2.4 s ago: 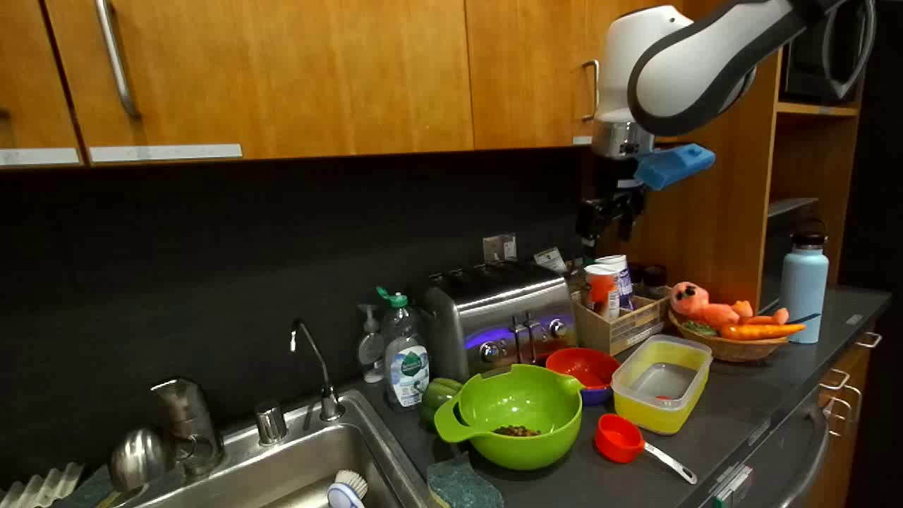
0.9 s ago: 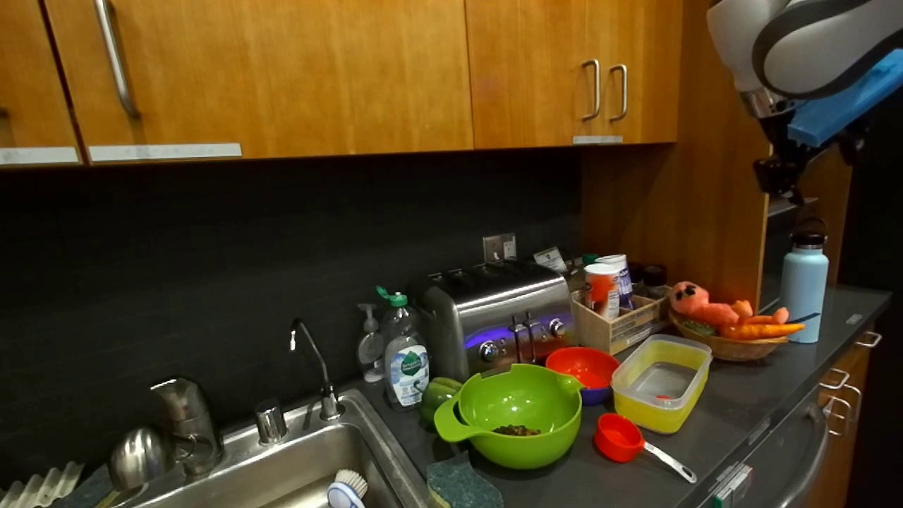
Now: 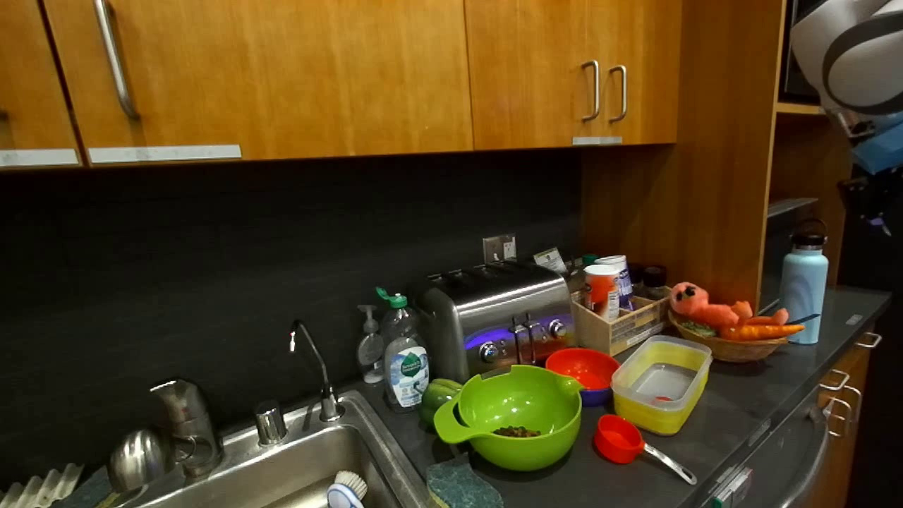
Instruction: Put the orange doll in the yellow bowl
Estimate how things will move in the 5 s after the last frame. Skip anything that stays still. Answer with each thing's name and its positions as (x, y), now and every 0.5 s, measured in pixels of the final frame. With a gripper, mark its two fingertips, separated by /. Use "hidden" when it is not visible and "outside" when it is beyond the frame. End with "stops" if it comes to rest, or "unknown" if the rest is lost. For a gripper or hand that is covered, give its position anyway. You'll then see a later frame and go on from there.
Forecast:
robot gripper: (887, 233)/(902, 203) (828, 273)/(882, 240) (752, 296)/(822, 271) (685, 297)/(736, 290) (681, 300)/(713, 302) (698, 312)/(720, 325) (734, 303)/(756, 316) (746, 301)/(769, 311) (747, 301)/(772, 310) (739, 302)/(770, 311) (734, 304)/(774, 310)

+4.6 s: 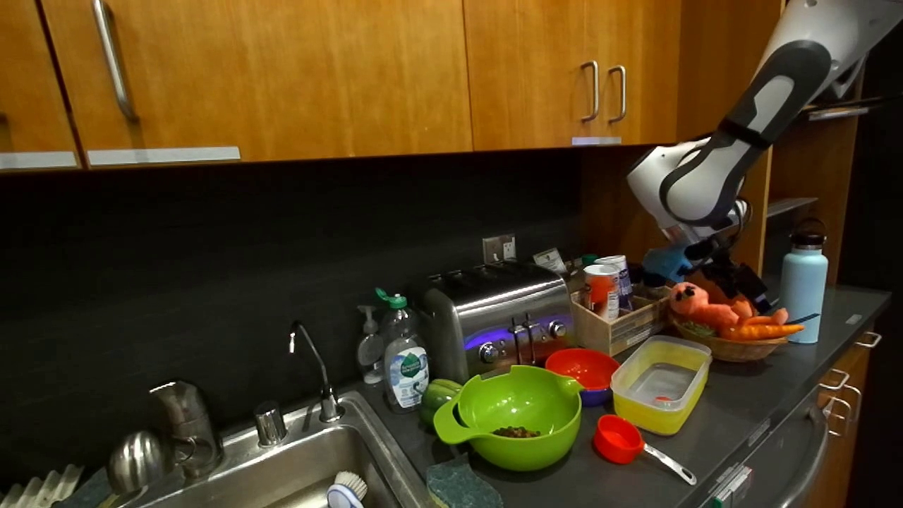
robot gripper: (736, 302)/(769, 312) (733, 304)/(776, 310) (730, 307)/(782, 308) (727, 309)/(789, 306) (732, 306)/(794, 298) (738, 304)/(799, 290) (742, 302)/(803, 284) (741, 301)/(800, 285) (730, 297)/(788, 288) (739, 315)/(797, 307) (740, 332)/(784, 327)

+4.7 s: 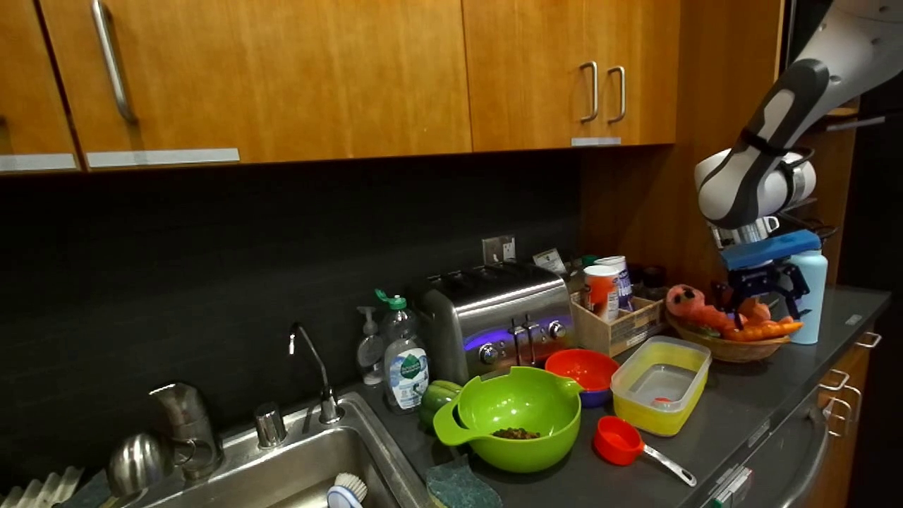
robot gripper: (739, 327)/(797, 319) (741, 337)/(773, 333) (739, 331)/(775, 325) (738, 323)/(778, 315) (736, 316)/(782, 305) (751, 317)/(762, 314) (744, 317)/(763, 310) (736, 317)/(767, 306) (742, 324)/(788, 310) stops

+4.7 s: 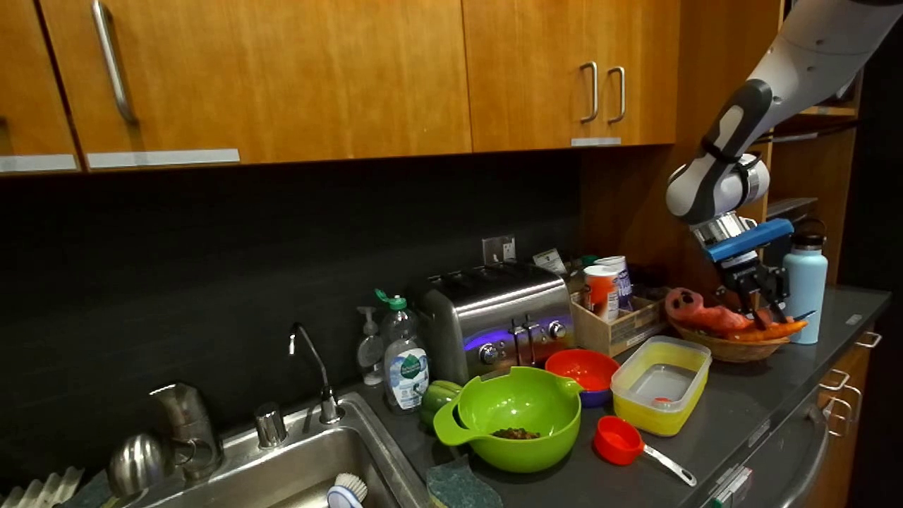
orange plush doll: (713, 315) (713, 315) (713, 315) (713, 315) (712, 317) (711, 317) (709, 317) (702, 314) (698, 307) (701, 298) (723, 286)
robot gripper: (758, 326)/(782, 319) (751, 326)/(788, 315) (745, 326)/(793, 311) (740, 327)/(793, 311) (747, 328)/(781, 319) (756, 326)/(773, 321) (753, 322)/(766, 318) (741, 308)/(754, 303) (731, 286)/(744, 281) (722, 264)/(735, 260) (726, 238)/(738, 234)

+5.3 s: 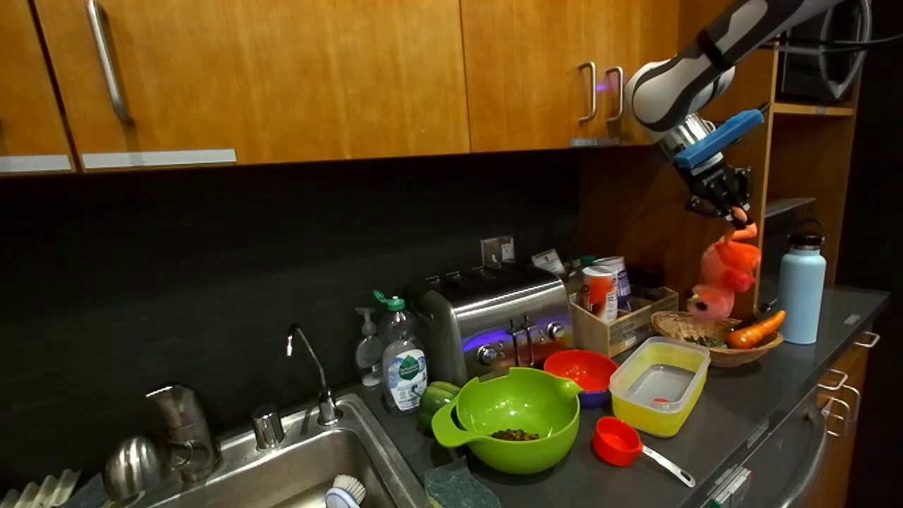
orange plush doll: (725, 270) (696, 274) (670, 281) (665, 281) (664, 287) (665, 288) (669, 287) (663, 299) (645, 319) (645, 331) (658, 360)
orange carrot: (756, 332) (743, 335) (731, 337) stops
wicker basket: (717, 340) (704, 343) (693, 346) stops
robot gripper: (735, 224)/(748, 219) (705, 226)/(718, 221) (677, 229)/(690, 224) (672, 226)/(686, 222) (672, 225)/(686, 221) (678, 224)/(692, 219) (687, 227)/(702, 222) (680, 241)/(694, 236) (663, 260)/(676, 255) (651, 270)/(666, 266) (640, 274)/(666, 269)

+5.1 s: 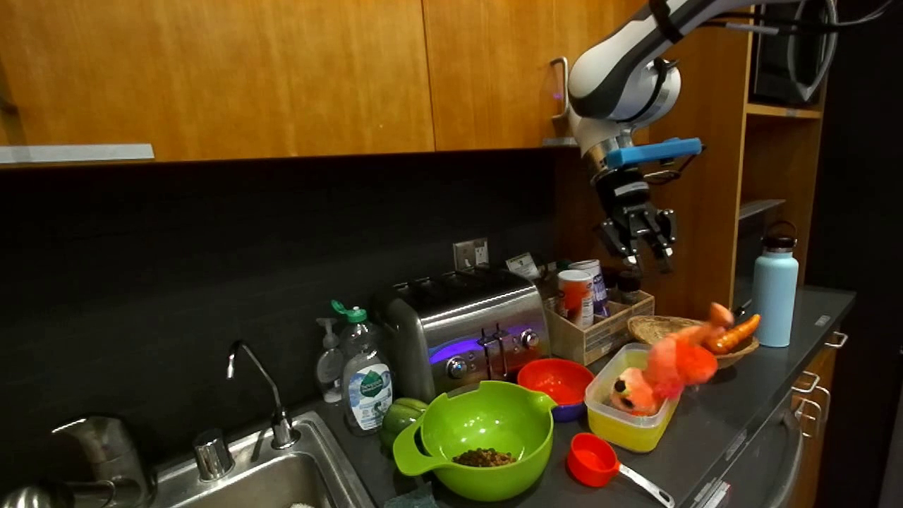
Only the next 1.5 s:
robot gripper: (636, 275)/(667, 270) (627, 274)/(671, 264) (618, 292)/(671, 282) (609, 311)/(670, 301)

